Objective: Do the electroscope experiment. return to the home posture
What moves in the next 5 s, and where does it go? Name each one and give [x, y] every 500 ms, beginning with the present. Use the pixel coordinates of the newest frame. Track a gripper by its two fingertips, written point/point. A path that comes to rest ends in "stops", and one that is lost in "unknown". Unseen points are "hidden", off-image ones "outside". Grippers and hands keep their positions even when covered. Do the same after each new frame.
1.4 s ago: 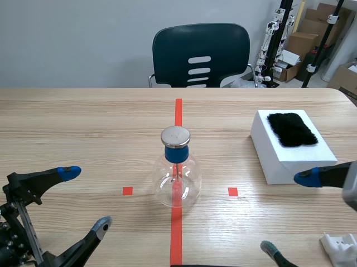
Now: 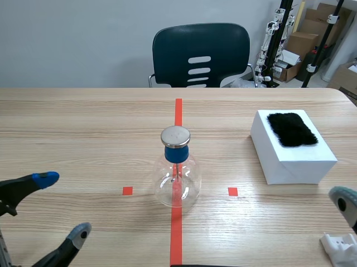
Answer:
robot's left gripper: [61, 182]/[87, 226] [29, 183]/[61, 225] [44, 206]/[76, 263] [53, 245]/outside [55, 239]/outside [63, 200]/outside [52, 187]/outside [53, 188]/outside [55, 190]/outside stops
robot's right gripper: [343, 194]/outside [336, 222]/outside [306, 248]/[355, 177] outside/[336, 199] [294, 256]/[346, 179] [295, 253]/[347, 178] [294, 256]/[346, 182] stops

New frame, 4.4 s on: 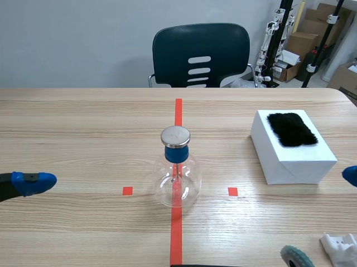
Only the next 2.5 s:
robot's left gripper: [55, 191]/outside [55, 191]/outside [55, 196]/outside [51, 202]/outside stops

